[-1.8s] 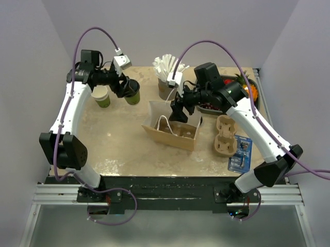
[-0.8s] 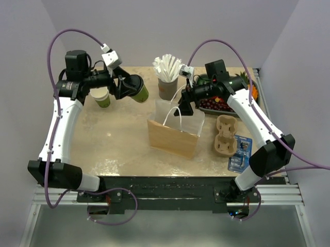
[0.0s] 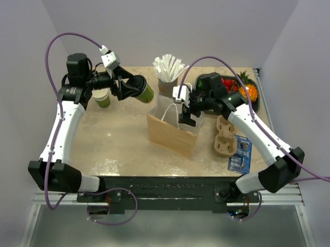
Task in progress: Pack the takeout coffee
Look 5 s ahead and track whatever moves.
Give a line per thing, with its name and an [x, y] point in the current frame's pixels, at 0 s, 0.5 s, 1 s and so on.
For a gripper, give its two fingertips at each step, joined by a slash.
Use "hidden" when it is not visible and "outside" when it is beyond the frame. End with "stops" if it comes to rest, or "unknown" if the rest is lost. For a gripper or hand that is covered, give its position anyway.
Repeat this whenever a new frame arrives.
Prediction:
green coffee cup with black lid: [140, 89] [140, 88] [141, 88] [141, 88] [142, 88] [145, 89] [158, 90] [155, 80] [142, 98] [134, 123] [133, 130]
brown paper bag with white handles: [175, 127] [175, 127] [177, 127] [181, 128] [183, 127] [184, 127] [189, 128] stops
robot's left gripper: [133, 76]/[139, 90] [133, 75]/[139, 89] [133, 75]/[140, 89] [133, 75]/[140, 89] [135, 74]/[140, 88] [135, 77]/[141, 91] [151, 76]/[153, 92] [158, 78]/[159, 91] [134, 71]/[142, 86] [130, 116]/[138, 125] [127, 119]/[137, 128]
robot's right gripper: [179, 121]/[181, 102] [184, 120]/[184, 101] [193, 117]/[193, 97] [199, 116]/[198, 96] [200, 120]/[199, 100] [202, 116]/[202, 95] [204, 119]/[204, 98] [203, 119]/[204, 98] [201, 124]/[202, 103] [199, 128]/[200, 108] [198, 129]/[199, 108]

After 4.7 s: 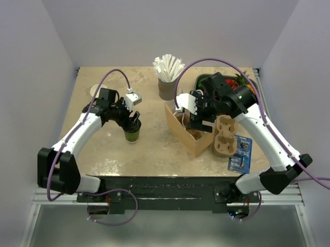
robot's left gripper: [129, 118]/[138, 127] [127, 118]/[137, 128] [128, 118]/[138, 128] [128, 119]/[139, 130] [142, 83]/[152, 97] [174, 80]/[176, 94] [186, 83]/[184, 97] [189, 93]/[188, 97] [184, 94]/[184, 94] [175, 91]/[175, 94] [190, 91]/[188, 100]
robot's right gripper: [198, 128]/[199, 107] [198, 129]/[199, 108] [198, 129]/[199, 108] [198, 128]/[198, 108] [196, 131]/[196, 111] [195, 132]/[194, 112] [195, 132]/[193, 112] [195, 132]/[194, 111] [197, 132]/[196, 112] [202, 129]/[202, 109] [202, 131]/[201, 110]

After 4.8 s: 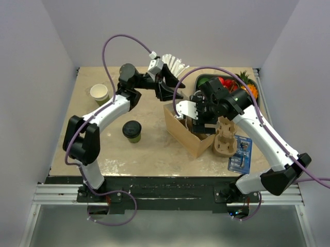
robot's left gripper: [185, 87]/[183, 97] [195, 93]/[193, 101] [193, 96]/[193, 96] [183, 94]/[183, 94] [181, 95]/[181, 95] [179, 96]/[179, 96] [178, 97]/[178, 97] [175, 91]/[177, 102] [136, 96]/[144, 112] [128, 112]/[139, 123] [126, 121]/[138, 131]
robot's right gripper: [203, 130]/[201, 109] [201, 130]/[199, 110] [202, 131]/[200, 110] [206, 127]/[207, 106] [198, 120]/[203, 98] [200, 110]/[206, 98] [194, 110]/[198, 101] [192, 103]/[192, 103] [194, 105]/[194, 104] stops

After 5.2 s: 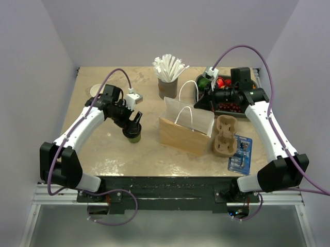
green coffee cup with black lid: [133, 131] [133, 132] [133, 133] [133, 126] [140, 112] [148, 107] [158, 113] [167, 117] stops
brown paper bag with white handles: [186, 127] [186, 127] [185, 127] [178, 132] [178, 135] [177, 135] [173, 131] [173, 131] [174, 130] [174, 135] [175, 134]
robot's left gripper: [126, 123]/[138, 132] [126, 124]/[138, 133] [128, 126]/[137, 136] [127, 119]/[136, 131] [128, 89]/[137, 108] [135, 93]/[141, 114] [146, 101]/[149, 121] [160, 105]/[159, 124] [162, 103]/[163, 120] [163, 106]/[162, 124] [163, 103]/[163, 121]
robot's right gripper: [195, 106]/[195, 106] [195, 106]/[195, 106] [194, 106]/[194, 106] [186, 114]/[186, 114] [182, 128]/[182, 127] [181, 114]/[181, 114] [178, 112]/[178, 112] [178, 112]/[178, 112] [181, 113]/[181, 112] [181, 117]/[181, 116] [181, 116]/[182, 116]

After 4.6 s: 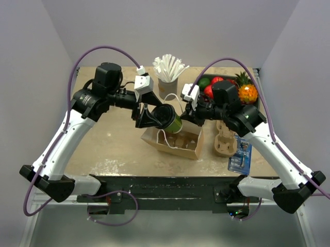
green coffee cup with black lid: [167, 118] [167, 116] [170, 123] [169, 124] [171, 127] [172, 130] [172, 130] [179, 135] [180, 141] [178, 142] hidden
brown paper bag with white handles: [174, 137] [175, 133] [175, 134] [175, 135] [179, 137] [179, 139] [176, 136] [174, 134] [171, 138] [169, 137] [168, 138]
robot's left gripper: [162, 105]/[162, 123] [163, 103]/[163, 121] [167, 107]/[167, 123] [165, 113]/[164, 129] [170, 116]/[169, 134] [169, 120]/[167, 139] [172, 119]/[169, 137] [174, 122]/[171, 140] [177, 129]/[171, 147] [180, 127]/[171, 145] [175, 129]/[165, 145]
robot's right gripper: [181, 117]/[181, 116] [182, 116]/[182, 116] [182, 117]/[182, 116] [181, 118]/[181, 117] [181, 123]/[181, 123] [182, 122]/[182, 122] [180, 120]/[180, 120] [180, 121]/[180, 121] [180, 119]/[180, 118] [176, 117]/[177, 117] [176, 121]/[176, 120]

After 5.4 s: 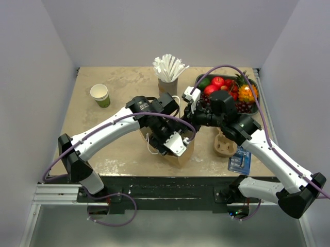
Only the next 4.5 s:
robot's left gripper: [177, 135]/[164, 149] [176, 138]/[162, 151] [178, 137]/[164, 149] [181, 136]/[170, 150] [181, 142]/[174, 158] [179, 140]/[175, 156] [179, 142]/[174, 157] [180, 142]/[176, 157] [182, 142]/[177, 159] [184, 140]/[179, 159]
robot's right gripper: [176, 123]/[176, 123] [176, 124]/[176, 124] [176, 123]/[177, 123] [178, 120]/[178, 120] [179, 122]/[179, 121] [181, 120]/[181, 120] [184, 117]/[184, 117] [183, 118]/[183, 117] [181, 118]/[181, 118] [178, 117]/[178, 117]

